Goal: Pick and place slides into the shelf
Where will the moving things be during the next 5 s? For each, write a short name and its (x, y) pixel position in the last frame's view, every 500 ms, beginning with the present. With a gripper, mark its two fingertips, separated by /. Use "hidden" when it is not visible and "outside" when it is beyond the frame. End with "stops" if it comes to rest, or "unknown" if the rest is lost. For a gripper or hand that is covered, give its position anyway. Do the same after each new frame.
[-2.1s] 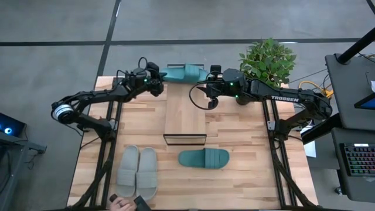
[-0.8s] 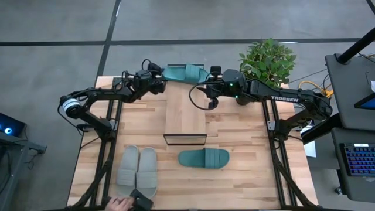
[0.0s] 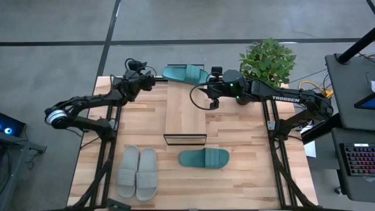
robot's left gripper: (146, 62)/(149, 70) (142, 65)/(148, 73) (143, 66)/(149, 74) (144, 66)/(149, 74) (144, 66)/(149, 74) (144, 67)/(149, 74) (144, 67)/(149, 74) (144, 67)/(149, 75) (154, 76)/(158, 85) (153, 85)/(156, 95) (155, 88)/(156, 98)
robot's right gripper: (199, 88)/(199, 85) (204, 91)/(204, 89) (205, 89)/(205, 89) (204, 86)/(204, 86) (206, 83)/(206, 83) (206, 82)/(206, 82) (206, 81)/(206, 80) (203, 86)/(204, 81) (205, 110)/(205, 104) (213, 130)/(213, 125) (224, 142)/(225, 137)

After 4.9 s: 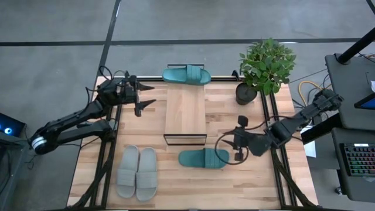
teal slide sandal: (204, 158) (204, 158) (204, 158) (204, 158) (204, 158) (204, 158) (203, 158) (202, 158) (201, 158) (195, 158) (192, 152)
robot's right gripper: (222, 140)/(222, 134) (225, 144)/(227, 141) (215, 156)/(218, 155) (215, 159)/(219, 158) (217, 158)/(221, 156) (214, 159)/(218, 158) (215, 159)/(216, 158) (215, 159)/(215, 159) (210, 159)/(210, 159) (205, 160)/(205, 160) (204, 154)/(204, 154)

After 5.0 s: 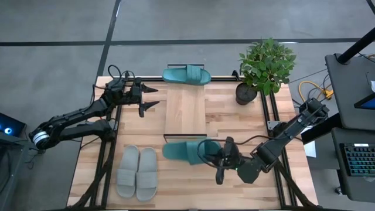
teal slide sandal: (192, 152) (189, 131) (186, 110) (187, 97) (185, 93) (186, 92) stops
robot's right gripper: (204, 154)/(204, 154) (199, 137)/(199, 137) (194, 112)/(194, 112) (196, 97)/(196, 97) (193, 93)/(193, 93) (197, 90)/(197, 90) (196, 91)/(196, 91) (197, 89)/(197, 89) (199, 88)/(199, 88) (200, 88)/(200, 88) (201, 88)/(203, 87)

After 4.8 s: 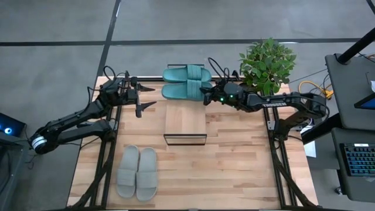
robot's right gripper: (200, 88)/(201, 88) (201, 93)/(204, 90) (203, 113)/(204, 108) (206, 110)/(207, 105) (210, 104)/(210, 99) (210, 100)/(210, 95) (209, 97)/(209, 92) (209, 97)/(209, 92) (206, 95)/(206, 91) (207, 91)/(208, 91) (209, 93)/(209, 92)

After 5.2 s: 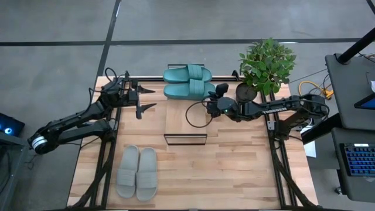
robot's right gripper: (209, 93)/(209, 92) (209, 94)/(209, 91) (209, 97)/(210, 91) (212, 97)/(214, 91) (210, 102)/(213, 95) (199, 108)/(200, 106) (200, 108)/(200, 108) (203, 102)/(203, 102) (203, 101)/(203, 101) (195, 108)/(195, 108) (191, 105)/(191, 105)

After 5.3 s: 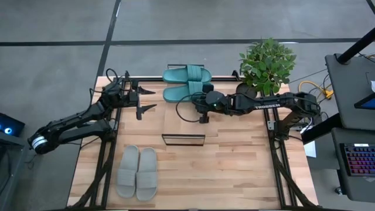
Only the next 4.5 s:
robot's left gripper: (155, 92)/(156, 103) (155, 92)/(156, 103) (155, 92)/(156, 103) (155, 92)/(156, 103) (155, 92)/(156, 103) (155, 92)/(156, 102) (156, 98)/(156, 106) (154, 106)/(150, 116) (158, 110)/(157, 123) (161, 119)/(161, 132)
robot's right gripper: (193, 102)/(193, 102) (193, 99)/(193, 98) (191, 99)/(191, 99) (183, 112)/(183, 109) (204, 126)/(204, 125) (220, 120)/(220, 119) stops

